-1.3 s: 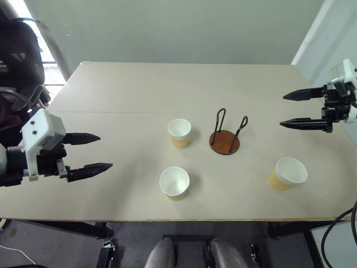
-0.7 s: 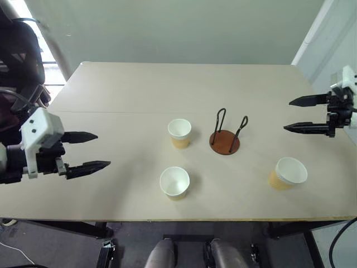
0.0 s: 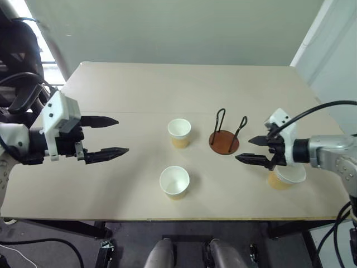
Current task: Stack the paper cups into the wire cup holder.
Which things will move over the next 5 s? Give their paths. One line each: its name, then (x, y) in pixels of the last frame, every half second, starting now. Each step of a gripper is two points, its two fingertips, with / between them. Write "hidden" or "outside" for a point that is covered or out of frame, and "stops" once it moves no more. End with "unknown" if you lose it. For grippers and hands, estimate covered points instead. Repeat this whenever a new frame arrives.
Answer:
wire cup holder with wooden base: (226, 136) (224, 141) (221, 147) (217, 157) (211, 176) stops
tan paper cup: (288, 174) (288, 174) (288, 174) (288, 174) (288, 174) (288, 174) (289, 175) (289, 175) (288, 174) (286, 172) (270, 148)
left gripper: (119, 122)/(129, 149) (119, 124)/(129, 152) (119, 127)/(129, 154) (119, 128)/(129, 156) (119, 128)/(129, 157) (120, 128)/(129, 157) (123, 120)/(129, 151) (131, 117)/(134, 149) (136, 119)/(138, 152) (136, 121)/(138, 154) (130, 115)/(133, 151)
right gripper: (248, 141)/(235, 157) (238, 143)/(230, 154) (229, 145)/(225, 151) (220, 152)/(219, 155) (215, 170)/(215, 174) (218, 168)/(216, 181) (252, 147)/(250, 175) (284, 155)/(284, 187) (290, 174)/(290, 197) (289, 176)/(287, 188) (281, 152)/(274, 161)

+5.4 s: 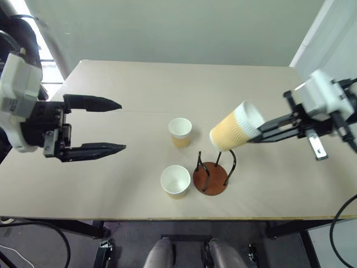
wire cup holder with wooden base: (212, 174) (212, 174) (212, 175) (213, 176) (215, 177) (213, 176) (214, 177) (215, 177) (215, 177) (217, 177) (219, 178)
tan paper cup: (238, 127) (229, 143) (222, 154) (219, 160) (216, 166) (214, 166) (216, 167) (216, 167) (216, 167) (218, 168) (221, 168)
tan paper cup: (176, 181) (176, 181) (176, 182) (177, 182) (178, 182) (176, 182) (177, 182) (173, 181) (172, 181) (187, 170) (206, 156)
tan paper cup: (180, 132) (180, 132) (181, 132) (182, 133) (183, 133) (181, 133) (183, 133) (184, 133) (184, 133) (186, 133) (188, 134)
left gripper: (122, 107)/(127, 146) (119, 117)/(125, 156) (123, 128)/(126, 166) (137, 141)/(134, 178) (152, 153)/(142, 189) (164, 168)/(147, 201) (171, 179)/(152, 208) (170, 186)/(160, 202) (169, 190)/(166, 195) (182, 178)/(181, 182) (200, 163)/(198, 167)
right gripper: (256, 130)/(247, 141) (243, 145)/(237, 155) (247, 151)/(244, 163) (274, 141)/(274, 161) (302, 131)/(304, 159) (309, 138)/(308, 171) (312, 133)/(308, 168) (311, 130)/(305, 164) (309, 129)/(302, 162) (312, 133)/(304, 165) (318, 136)/(306, 170)

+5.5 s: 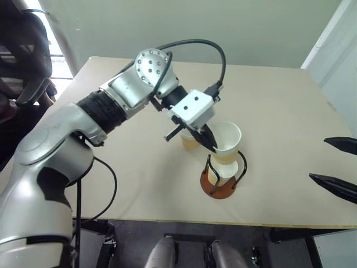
tan paper cup: (225, 142) (226, 147) (226, 153) (225, 159) (226, 164) stops
tan paper cup: (191, 134) (191, 134) (191, 134) (191, 134) (192, 134) (195, 134) (193, 134) (195, 124) (218, 126) (228, 141) (227, 149)
left gripper: (218, 149)/(216, 152) (218, 153)/(216, 157) (208, 146)/(202, 155) (195, 135)/(186, 152) (187, 127)/(175, 150) (194, 134)/(184, 154) (194, 137)/(188, 149) (194, 129)/(195, 135) (213, 129)/(216, 139) (223, 143)/(225, 153) (208, 137)/(211, 151)
right gripper: (323, 140)/(308, 174) (323, 139)/(307, 173) (322, 137)/(305, 171) (320, 135)/(304, 169) (318, 133)/(302, 167) (315, 133)/(300, 167) (313, 135)/(299, 169) stops

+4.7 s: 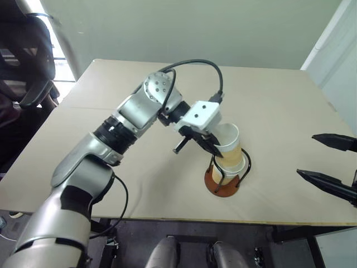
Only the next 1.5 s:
tan paper cup: (228, 146) (227, 151) (226, 156) (224, 160)
left gripper: (221, 147)/(224, 157) (199, 131)/(203, 146) (176, 115)/(181, 136) (149, 104)/(158, 128)
right gripper: (311, 137)/(296, 170) (311, 137)/(297, 168) (312, 136)/(298, 165) (308, 128)/(296, 157)

